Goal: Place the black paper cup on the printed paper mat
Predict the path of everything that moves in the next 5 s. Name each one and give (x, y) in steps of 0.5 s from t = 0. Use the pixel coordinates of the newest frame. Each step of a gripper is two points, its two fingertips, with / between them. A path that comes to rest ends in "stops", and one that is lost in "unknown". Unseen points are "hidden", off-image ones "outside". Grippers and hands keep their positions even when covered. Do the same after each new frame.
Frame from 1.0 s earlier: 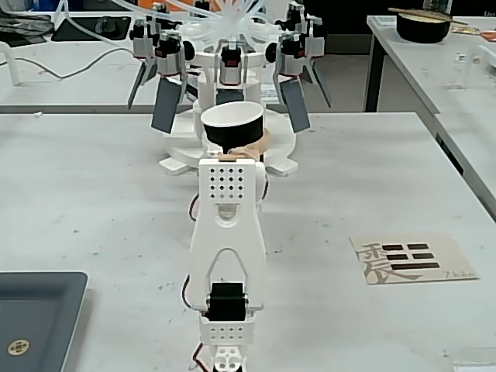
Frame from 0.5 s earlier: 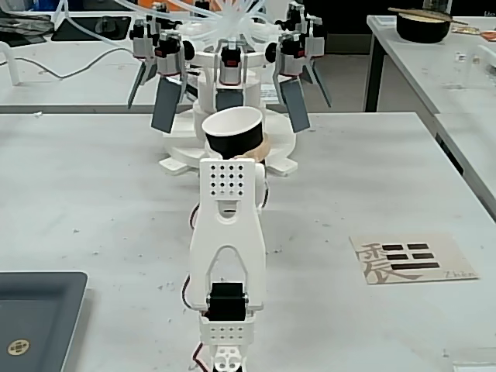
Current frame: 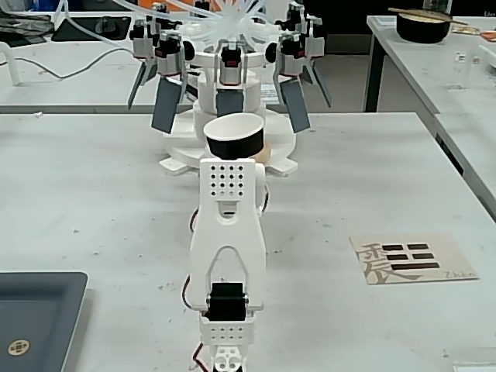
black paper cup: (236, 149) (236, 137) (236, 138) (244, 143) (296, 136) (353, 164) (397, 179) (411, 192) (418, 204) (416, 218) (413, 219)
gripper: (242, 151)/(240, 151) (242, 141)/(239, 141) (241, 142)/(239, 142) (249, 147)/(246, 147) (301, 139)/(299, 139) (360, 163)/(358, 163) (402, 179)/(399, 178) (414, 191)/(412, 190) (420, 205)/(418, 204) (418, 216)/(415, 215) (428, 219)/(401, 204)

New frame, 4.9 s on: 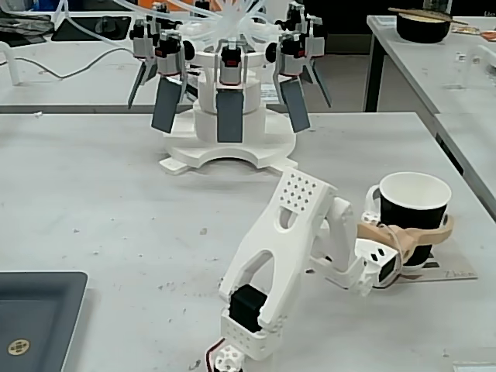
gripper: (422, 217)/(402, 206) (439, 234)/(390, 202) (428, 215)/(372, 182) (403, 191)/(355, 171) (356, 166)/(321, 157) (281, 152)/(253, 150) (252, 150)/(230, 149) (253, 145)/(239, 145) (254, 136)/(248, 136) (247, 132)/(243, 132) (246, 139)/(242, 139)

